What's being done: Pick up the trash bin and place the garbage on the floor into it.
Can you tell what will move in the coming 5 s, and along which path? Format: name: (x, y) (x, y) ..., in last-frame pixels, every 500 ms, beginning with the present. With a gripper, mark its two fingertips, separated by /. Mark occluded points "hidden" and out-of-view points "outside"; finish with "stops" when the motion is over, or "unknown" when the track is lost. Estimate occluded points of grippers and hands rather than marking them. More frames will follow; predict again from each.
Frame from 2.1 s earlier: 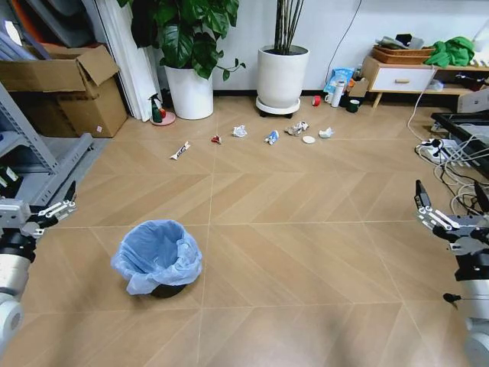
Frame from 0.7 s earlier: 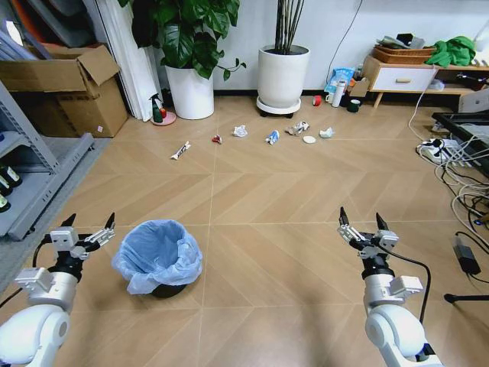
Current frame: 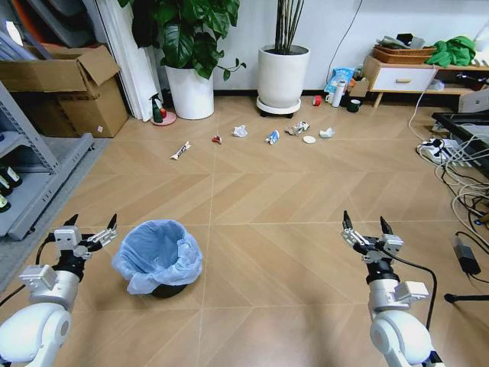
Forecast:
trash bin with blue liner: (157, 258) (157, 258) (157, 258) (160, 258) (159, 251) (148, 236) (141, 230) (143, 233) stops
long snack wrapper: (180, 151) (180, 151) (180, 151) (180, 151) (180, 151) (181, 151) (182, 154) (186, 164) (200, 177) (213, 191) (224, 210)
crushed red can: (216, 140) (216, 140) (216, 140) (216, 140) (216, 140) (217, 140) (218, 143) (224, 151) (239, 163) (253, 175) (267, 191)
crumpled white paper: (239, 131) (239, 131) (239, 131) (239, 131) (239, 131) (240, 132) (241, 134) (248, 142) (264, 152) (279, 163) (294, 177)
crushed blue and white paper cup: (272, 138) (272, 138) (272, 138) (272, 138) (272, 138) (273, 138) (275, 141) (284, 149) (302, 161) (320, 172) (338, 188)
robot's left gripper: (79, 216)/(114, 215) (95, 238)/(126, 235) (115, 252)/(140, 248) (126, 251)/(136, 250) (131, 251)/(131, 251) (106, 221)/(106, 221) (99, 222)/(99, 222) (102, 225)/(102, 225) stops
robot's right gripper: (378, 217)/(347, 213) (379, 220)/(348, 217) (383, 230)/(352, 226) (385, 230)/(353, 226) (389, 230)/(356, 226) stops

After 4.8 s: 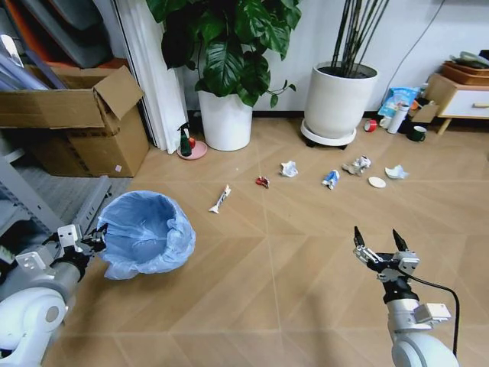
trash bin with blue liner: (146, 234) (146, 233) (146, 234) (148, 238) (146, 244) (145, 245) (143, 244) (141, 243) stops
long snack wrapper: (221, 199) (229, 226) (236, 264) (237, 300) (238, 302) (238, 303) (238, 303) (238, 303) (238, 303) (240, 304) (244, 305)
crushed red can: (262, 182) (275, 204) (287, 235) (292, 262) stops
crumpled white paper: (289, 169) (302, 189) (317, 215) (324, 237) stops
crushed blue and white paper cup: (331, 180) (349, 201) (371, 230) (384, 255) stops
robot's right gripper: (391, 231)/(358, 229) (389, 230)/(357, 228) (388, 230)/(356, 229) (353, 242)/(325, 242) (291, 275)/(268, 270) (283, 290)/(260, 282) (259, 285)/(238, 278) (258, 291)/(237, 284) (256, 293)/(235, 287) (250, 291)/(240, 289) (247, 290)/(247, 290)

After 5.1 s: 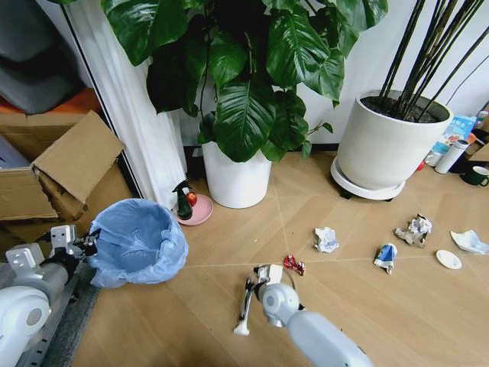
trash bin with blue liner: (138, 242) (150, 248) (166, 256) (176, 257) (173, 252) (170, 246) (170, 246) (169, 245) (168, 244) (169, 246) (173, 250)
long snack wrapper: (245, 305) (263, 222) (213, 189) (160, 227) (174, 219) (193, 226) (193, 227) (192, 227) (191, 225) (192, 226) (194, 229)
crushed red can: (294, 265) (294, 265) (294, 265) hidden hidden (294, 265) (294, 265) (294, 265) (294, 265) (294, 261) (293, 252)
robot's left gripper: (97, 231)/(98, 231) (111, 234)/(111, 234) (127, 240)/(128, 240) (141, 237)/(142, 237) (137, 233)/(137, 233) (134, 230)/(134, 230) (134, 230)/(134, 230) (131, 229)/(131, 229) (131, 230)/(132, 230) (131, 230)/(131, 230) (134, 232)/(134, 232)
robot's right gripper: (248, 285)/(248, 285) (268, 203)/(268, 203) (230, 168)/(230, 168) (159, 201)/(159, 201) (172, 198)/(164, 212) (192, 209)/(182, 233) (222, 207)/(212, 229) (283, 234)/(266, 246) (311, 254)/(291, 262) (302, 259)/(284, 265) (299, 261)/(291, 264)

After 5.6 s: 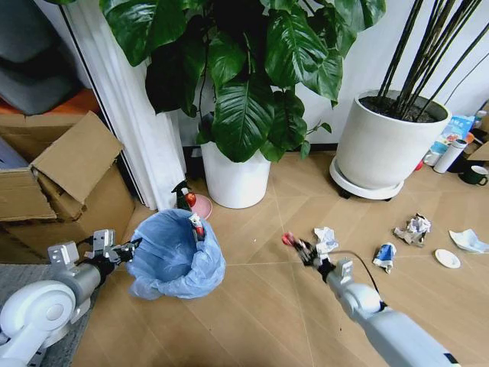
trash bin with blue liner: (176, 255) (182, 257) (186, 258) (186, 256) stops
crushed red can: (293, 242) (234, 221) (184, 208) (175, 232) (186, 270) stops
crumpled white paper: (326, 240) (326, 240) (326, 240) (326, 240) (326, 240) (326, 240) (326, 240) (326, 240) (326, 240) (327, 246) (328, 252)
crushed blue and white paper cup: (385, 258) (385, 258) (385, 258) (385, 258) (385, 258) (385, 258) (385, 258) (385, 258) (385, 258) (387, 264) (390, 273)
robot's left gripper: (139, 240)/(139, 240) (148, 246)/(148, 246) (151, 242)/(151, 242) (150, 240)/(150, 240) stops
robot's right gripper: (300, 243)/(296, 245) (233, 186)/(230, 190) (192, 204)/(190, 209) (181, 217)/(179, 224) (190, 204)/(182, 224) (278, 190)/(259, 199) (347, 221)/(324, 224) (366, 257)/(342, 254) (366, 261)/(343, 258) stops

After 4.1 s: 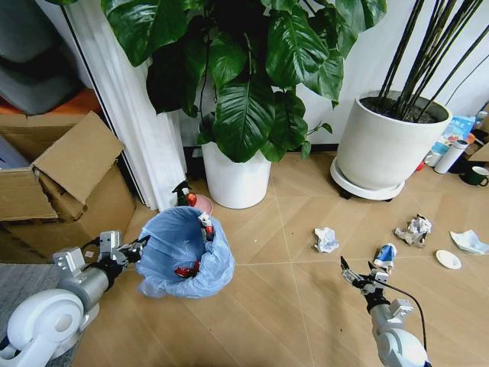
crumpled white paper: (326, 240) (327, 247) (324, 253) (304, 254) (282, 261) (275, 265) (276, 267) (278, 265) (279, 259) (271, 241) (228, 195)
crushed blue and white paper cup: (385, 258) (388, 266) (386, 273) (367, 274) (345, 283) (338, 288) stops
robot's left gripper: (147, 238)/(147, 238) (148, 239)/(149, 239) (148, 239)/(148, 239) (148, 239)/(148, 239) (148, 239)/(148, 239) (147, 239)/(147, 239) (144, 239)/(144, 239) (143, 239)/(144, 239) (144, 240)/(144, 240) (145, 241)/(145, 241) (158, 244)/(158, 244)
robot's right gripper: (366, 262)/(343, 258) (367, 262)/(344, 257) (365, 260)/(342, 256) (365, 260)/(342, 256) (365, 260)/(342, 256) (329, 259)/(308, 262) (292, 265)/(273, 272) (281, 272)/(270, 276) (277, 272)/(277, 272) (285, 246)/(285, 247) (243, 198)/(243, 198)

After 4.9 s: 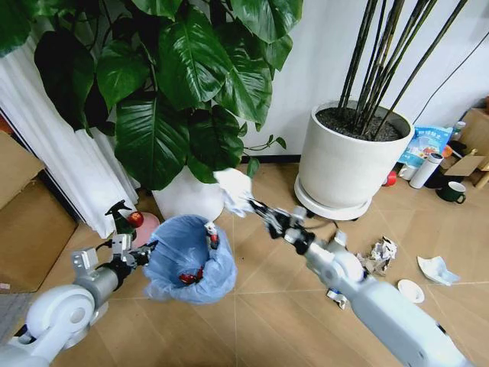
trash bin with blue liner: (190, 259) (194, 258) (195, 257) (193, 256) (191, 252) (190, 250) (190, 251) (189, 250) (188, 249) (189, 250) (193, 258)
long snack wrapper: (212, 240) (214, 239) (213, 239) (207, 242) (204, 242) (204, 240) (203, 241) (203, 240) (202, 239) (203, 241) (209, 248)
crumpled white paper: (235, 191) (199, 210) (185, 233) (196, 261) (191, 265) (190, 264) (190, 264) (189, 263) (188, 262) (189, 264) (194, 271)
crushed blue and white paper cup: (341, 290) hidden hidden hidden (341, 290) (341, 290) (341, 290) (340, 289) (340, 287) (313, 226) (225, 196)
robot's left gripper: (153, 242)/(153, 242) (162, 240)/(162, 240) (161, 238)/(161, 238) (159, 238)/(159, 238) (155, 236)/(155, 236) (156, 235)/(156, 235) (154, 235)/(154, 235) (153, 234)/(153, 234) (152, 234)/(152, 234) (153, 235)/(153, 235) (159, 241)/(159, 241)
robot's right gripper: (259, 207)/(259, 207) (206, 212)/(206, 212) (196, 231)/(196, 231) (208, 215)/(203, 227) (287, 208)/(268, 217) (358, 267)/(333, 260) (354, 291)/(331, 278) (343, 286)/(329, 277) (340, 286)/(338, 285) (314, 227)/(314, 227) (232, 199)/(231, 199)

